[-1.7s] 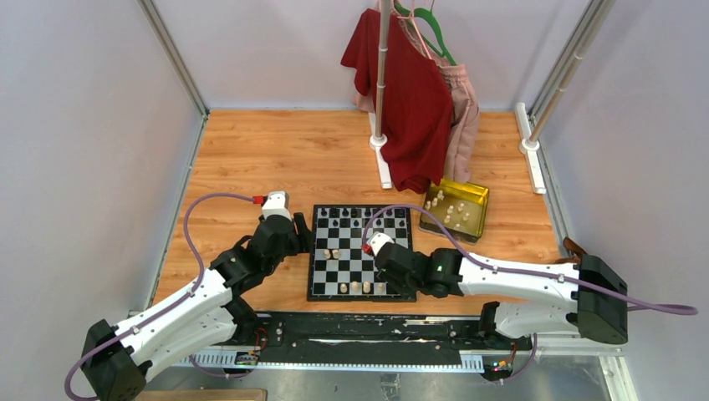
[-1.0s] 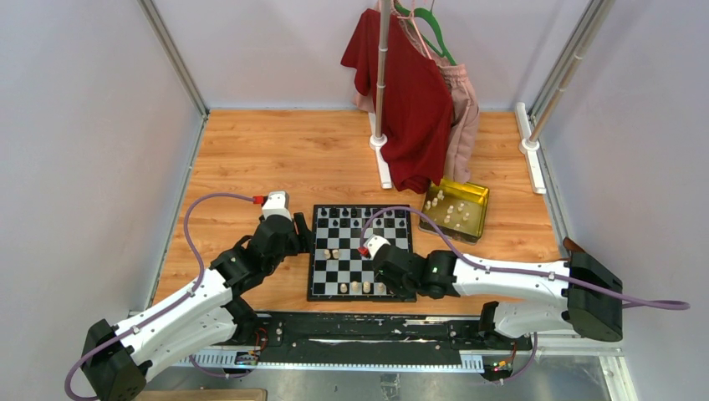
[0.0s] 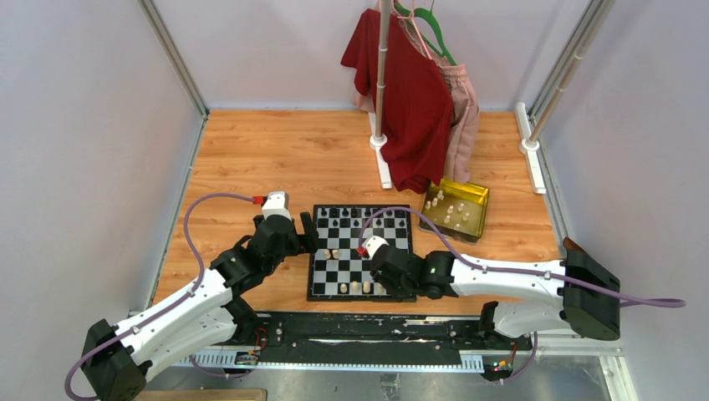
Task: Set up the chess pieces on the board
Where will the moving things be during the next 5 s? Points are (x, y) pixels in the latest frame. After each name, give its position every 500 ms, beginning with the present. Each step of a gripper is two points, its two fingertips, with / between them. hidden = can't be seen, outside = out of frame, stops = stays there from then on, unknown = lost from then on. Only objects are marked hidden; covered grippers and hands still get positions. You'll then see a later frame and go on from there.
robot's left gripper: (286, 234)/(316, 232) (285, 235)/(316, 232) (296, 241)/(321, 242) (310, 243)/(332, 247) (314, 247)/(331, 252) (316, 248)/(332, 253) (323, 249)/(329, 251) (322, 248)/(326, 249) (318, 261)/(322, 262) (314, 275)/(318, 276) (319, 282)/(323, 284)
robot's right gripper: (390, 289)/(394, 284) (390, 287)/(395, 279) (391, 275)/(397, 267) (393, 270)/(399, 262) stops

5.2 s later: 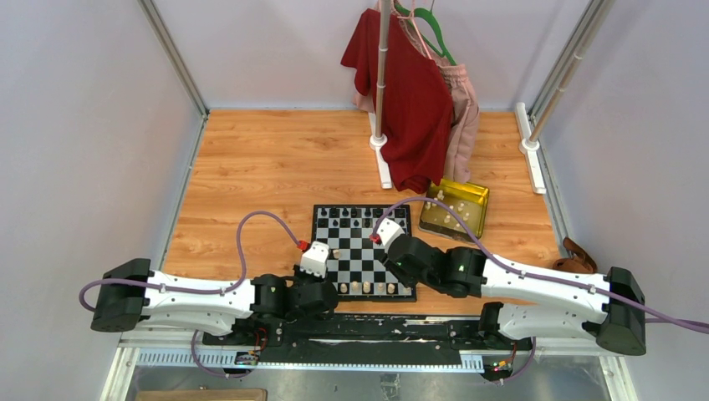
robot's left gripper: (319, 282)/(323, 283) (312, 282)/(323, 285) (316, 269)/(337, 275) (300, 256)/(325, 262) (275, 244)/(305, 248) (267, 243)/(298, 246) (267, 243)/(297, 246) (253, 239)/(284, 237) (234, 219)/(269, 214) (260, 184)/(302, 184) (246, 146)/(287, 139)
robot's right gripper: (395, 268)/(402, 260) (395, 268)/(402, 260) (388, 267)/(396, 257) (355, 261)/(362, 248) (340, 259)/(346, 247) (334, 258)/(338, 249) (336, 253)/(337, 252) (335, 254)/(336, 252) (328, 260)/(328, 258) (338, 266)/(339, 265) (338, 277)/(339, 275)

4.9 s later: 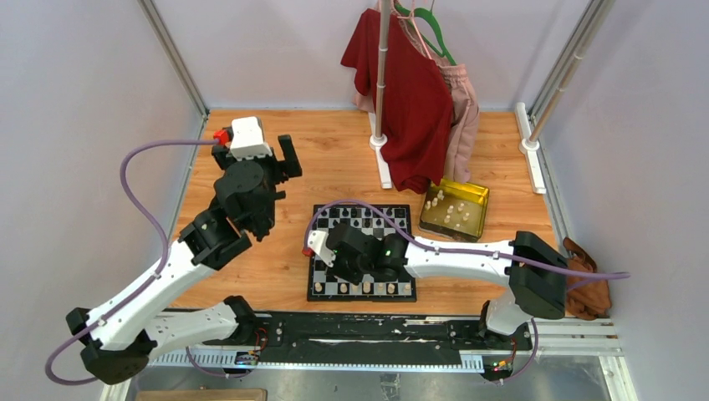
robot's left gripper: (248, 148)/(289, 142) (233, 151)/(268, 140) (235, 159)/(269, 149) (235, 159)/(269, 149) (236, 160)/(270, 150) (237, 160)/(270, 150) (255, 146)/(287, 137) (281, 162)/(310, 156) (295, 163)/(323, 160) stops
robot's right gripper: (339, 275)/(339, 273) (332, 286)/(332, 284) (332, 289)/(333, 288) (332, 289)/(332, 287) (331, 291)/(332, 286) (331, 292)/(333, 281) (346, 235)/(354, 224) (432, 196)/(446, 193) (454, 196)/(468, 197) (446, 200)/(459, 201) (445, 205)/(454, 206)

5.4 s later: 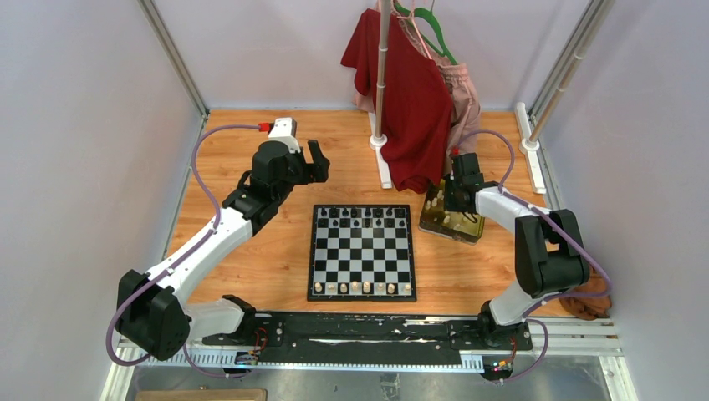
robot's left gripper: (300, 162)/(328, 161) (332, 166)/(361, 176) (386, 181)/(410, 203) (416, 184)/(439, 209) (435, 190)/(454, 214) (432, 191)/(449, 212) (438, 193)/(452, 210) (435, 193)/(447, 205) (433, 190)/(443, 199) (428, 194)/(437, 201) (424, 194)/(432, 201)
robot's right gripper: (448, 206)/(450, 206) (448, 207)/(451, 207) (451, 203)/(453, 203) (466, 194)/(468, 194) (479, 195)/(481, 196) (482, 194)/(484, 195) stops

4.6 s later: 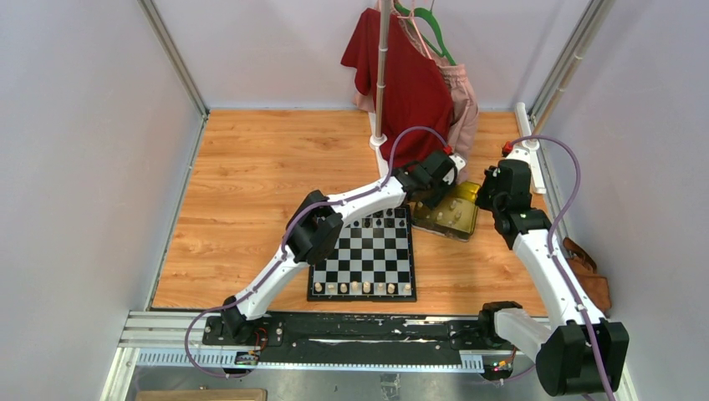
robot's left gripper: (427, 194)/(436, 202) (424, 194)/(431, 200) (425, 196)/(429, 200) (425, 197)/(428, 200) (424, 198)/(426, 200) (416, 188)/(419, 191) (368, 220)/(371, 222) (348, 242)/(351, 244) (340, 256)/(343, 258) (344, 261)/(347, 264) (343, 266)/(346, 268)
robot's right gripper: (482, 192)/(484, 192) (481, 190)/(484, 191) (481, 190)/(483, 191) (481, 191)/(483, 191) (480, 191)/(482, 192) (475, 193)/(478, 194) (437, 211)/(440, 211) (416, 231)/(418, 230) (400, 248)/(402, 247) (394, 255)/(396, 253) (392, 257)/(394, 256)

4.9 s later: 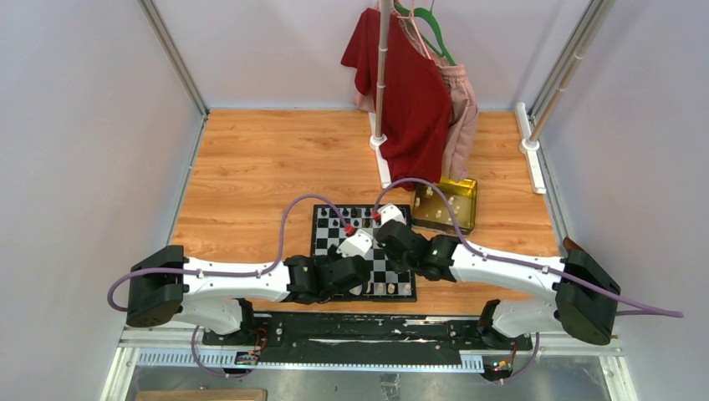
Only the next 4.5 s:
robot's left gripper: (343, 266)/(346, 268) (343, 269)/(346, 271) (343, 271)/(346, 273) (344, 272)/(347, 274) (345, 272)/(348, 274) (344, 271)/(348, 274) (343, 268)/(349, 272) (342, 255)/(349, 260) (369, 217)/(391, 232) (417, 197)/(439, 217)
robot's right gripper: (393, 257)/(395, 256) (391, 260)/(393, 258) (388, 266)/(390, 265) (388, 271)/(390, 269) (389, 273)/(391, 271) (388, 273)/(392, 271) (388, 273)/(392, 270) (385, 265)/(390, 262) (404, 235)/(410, 232) (451, 215)/(458, 215)

